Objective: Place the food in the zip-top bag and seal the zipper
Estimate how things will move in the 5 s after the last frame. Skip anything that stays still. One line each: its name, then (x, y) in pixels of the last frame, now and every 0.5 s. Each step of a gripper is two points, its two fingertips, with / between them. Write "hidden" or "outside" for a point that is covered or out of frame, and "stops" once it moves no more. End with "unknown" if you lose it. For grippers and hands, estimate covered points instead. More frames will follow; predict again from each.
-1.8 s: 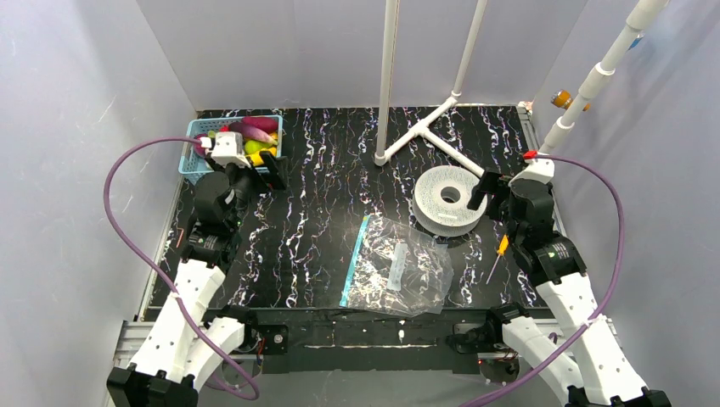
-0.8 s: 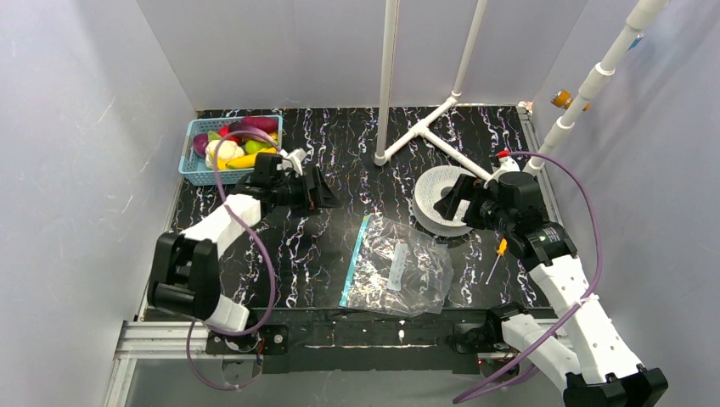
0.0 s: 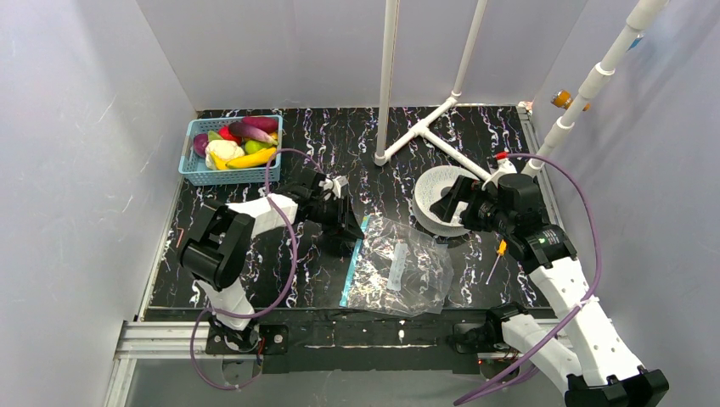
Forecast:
clear zip-top bag with blue zipper: (398, 265) (398, 264) (385, 242) (381, 231) (386, 234) (390, 236) (391, 237) (381, 240) (370, 236) (362, 218) (360, 216)
robot's left gripper: (356, 240)/(363, 237) (363, 244)/(364, 243) (354, 210)/(355, 210) (349, 211)/(350, 210) (355, 214)/(356, 214) (355, 215)/(357, 214) (350, 216)/(355, 214) (320, 215)/(343, 215) (324, 249)/(345, 240) (326, 258)/(336, 253) (313, 245)/(326, 241)
robot's right gripper: (432, 206)/(459, 213) (429, 209)/(456, 215) (390, 233)/(423, 231) (355, 226)/(376, 222) (344, 230)/(364, 225) (353, 233)/(364, 231) (363, 232)/(363, 232) (363, 236)/(363, 236) (350, 238)/(350, 238) (365, 218)/(365, 218) (376, 199)/(376, 199)

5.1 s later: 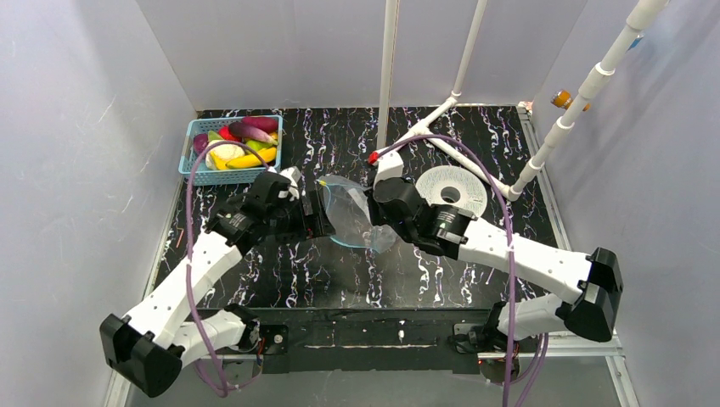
clear zip-top bag with blue zipper: (360, 216) (362, 212) (362, 209) (369, 206) (374, 202) (375, 206) (374, 208) (369, 218) (364, 223) (356, 227) (355, 230)
purple eggplant: (251, 133) (251, 133) (251, 133) (252, 132) (253, 130) (250, 125) (288, 168) (329, 223) (333, 231) stops
robot's left gripper: (304, 237)/(333, 230) (251, 200)/(288, 188) (248, 164)/(273, 143) (244, 145)/(255, 125) (247, 135)/(252, 125) (241, 125)/(246, 115) (297, 183)/(302, 175) (330, 232)/(334, 224) (331, 235)/(336, 225) (325, 230)/(332, 221) (325, 234)/(336, 219)
robot's right gripper: (369, 199)/(369, 199) (363, 199)/(363, 199) (362, 198)/(362, 198) (369, 194)/(369, 194) (373, 191)/(373, 191) (369, 197)/(369, 197) (364, 201)/(364, 201) (351, 207)/(351, 207) (347, 210)/(347, 210) (343, 215)/(343, 215) (342, 216)/(342, 216)

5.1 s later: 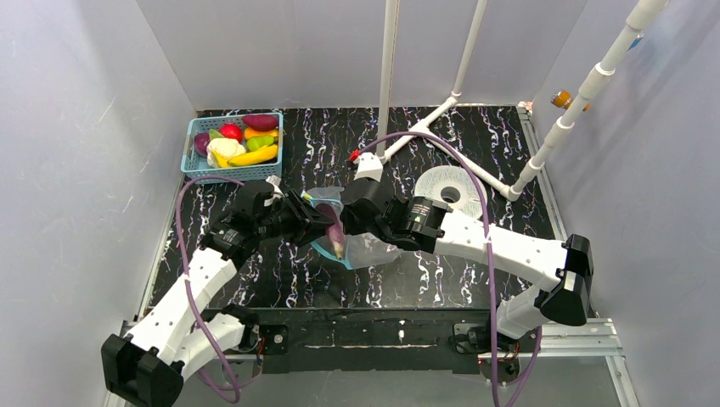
clear zip-top bag with blue zipper: (356, 230) (358, 233) (365, 227) (371, 224) (370, 220) (379, 215) (380, 213) (380, 212) (377, 219) (363, 234) (351, 238)
purple eggplant: (332, 228) (374, 240) (382, 242) (387, 242) (388, 235) (396, 227) (399, 219) (399, 218) (395, 224) (382, 238) (365, 252)
magenta sweet potato: (260, 121) (260, 121) (260, 121) (260, 121) (260, 121) (260, 121) (261, 121) (259, 122) (296, 165) (314, 220) (313, 227)
robot's left gripper: (326, 230)/(332, 221) (318, 237)/(334, 217) (280, 217)/(311, 204) (247, 183)/(271, 159) (253, 144)/(260, 124) (251, 135)/(256, 116) (253, 127)/(257, 115) (248, 110)/(253, 98) (300, 187)/(304, 180) (305, 224)/(310, 219) (302, 235)/(309, 228)
robot's right gripper: (342, 216)/(342, 216) (346, 216)/(346, 216) (354, 213)/(354, 213) (362, 211)/(362, 211) (367, 205)/(367, 205) (369, 201)/(369, 201) (366, 200)/(366, 200) (361, 204)/(361, 204) (355, 219)/(355, 219) (333, 226)/(333, 226) (327, 224)/(327, 224)

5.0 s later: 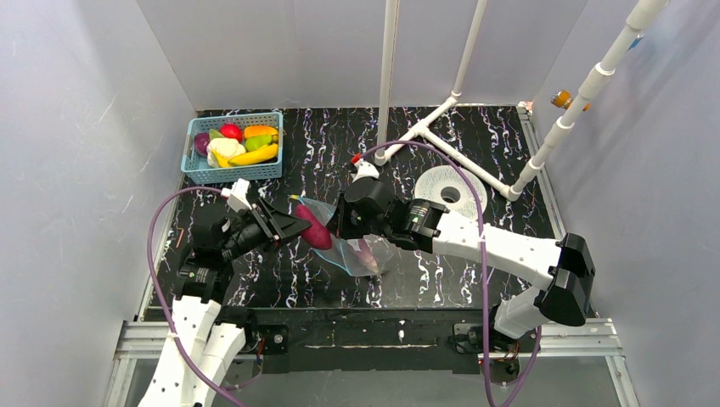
clear zip-top bag with blue zipper: (351, 238) (347, 241) (339, 239) (347, 231) (349, 228) (351, 223) (351, 219) (353, 219) stops
magenta sweet potato: (313, 227) (316, 238) (345, 251) (350, 248) (352, 247) (352, 245) (351, 241) stops
yellow banana: (253, 156) (253, 156) (253, 156) (253, 156) (253, 156) (253, 156) (253, 156) (253, 153) (255, 150) (283, 140) (305, 204)
robot's left gripper: (304, 229)/(309, 222) (304, 241)/(312, 230) (305, 243)/(316, 227) (285, 218)/(302, 210) (260, 206)/(287, 192) (255, 179)/(263, 154) (256, 161)/(256, 138) (254, 161)/(254, 146) (252, 158)/(252, 149) (244, 137)/(247, 126) (301, 179)/(308, 175)
robot's right gripper: (327, 226)/(327, 226) (327, 221)/(327, 221) (330, 219)/(330, 219) (342, 217)/(342, 217) (350, 216)/(350, 216) (358, 214)/(358, 214) (363, 208)/(363, 208) stops

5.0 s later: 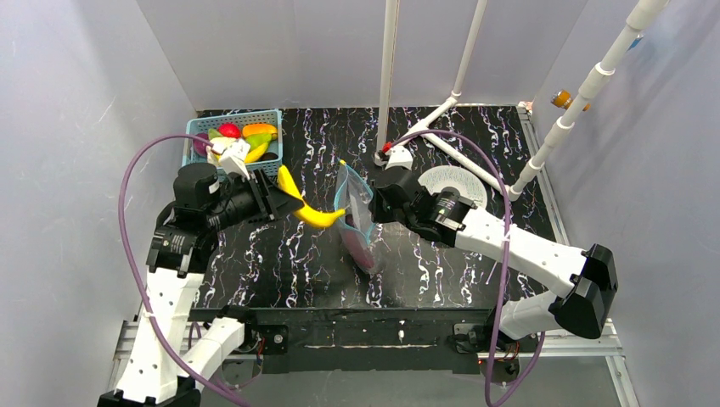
clear zip-top bag with blue zipper: (358, 218) (349, 228) (331, 232) (328, 234) (326, 235) (325, 234) (323, 237) (326, 237) (326, 240) (339, 235) (355, 225)
purple eggplant: (362, 250) (364, 254) (352, 250) hidden hidden hidden hidden hidden hidden hidden (375, 235)
yellow banana: (306, 207) (306, 234) (307, 246) (313, 244) (316, 246) (317, 248) (316, 252) (320, 251) (320, 249) (334, 242) (350, 239)
robot's left gripper: (294, 203)/(302, 201) (295, 234)/(303, 229) (293, 247)/(302, 241) (304, 246)/(311, 239) (302, 243)/(309, 234) (310, 249)/(317, 240) (310, 254)/(316, 246) (313, 251)/(320, 243) (298, 254)/(313, 231) (269, 218)/(296, 205) (246, 178)/(278, 160)
robot's right gripper: (370, 206)/(370, 206) (345, 216)/(345, 216) (332, 213)/(332, 213) (326, 216)/(326, 216) (325, 215)/(325, 215) (323, 216)/(323, 216) (319, 214)/(319, 214) (318, 215)/(318, 215) (322, 214)/(322, 214) (342, 203)/(342, 203) (362, 202)/(362, 202)

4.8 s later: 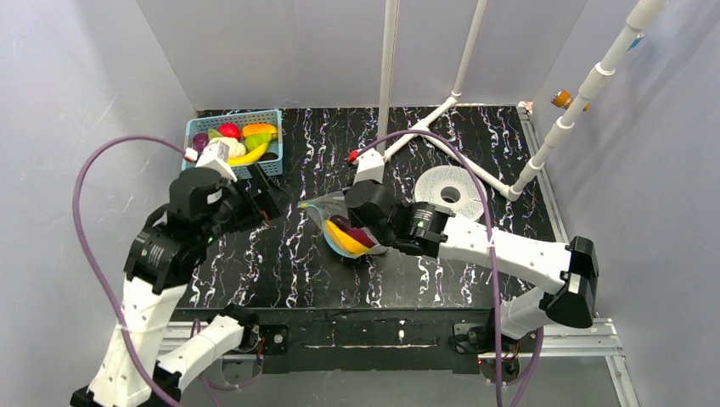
clear zip-top bag with blue zipper: (351, 225) (361, 225) (363, 224) (362, 223) (362, 223) (362, 224) (363, 224) (364, 223) stops
magenta sweet potato: (352, 232) (363, 232) stops
yellow banana: (243, 157) (243, 157) (243, 157) (243, 157) (241, 154) (238, 150) (263, 160) (314, 198) (351, 220) (355, 219) (352, 233)
robot's left gripper: (259, 208)/(292, 194) (244, 172)/(269, 151) (251, 156)/(255, 140) (252, 155)/(253, 137) (252, 162)/(251, 147) (252, 167)/(251, 158) (242, 158)/(242, 147) (282, 176)/(287, 165) (343, 241)/(349, 235) (364, 236)/(367, 226) (359, 238)/(364, 219)
robot's right gripper: (349, 202)/(349, 202) (365, 202)/(365, 202) stops

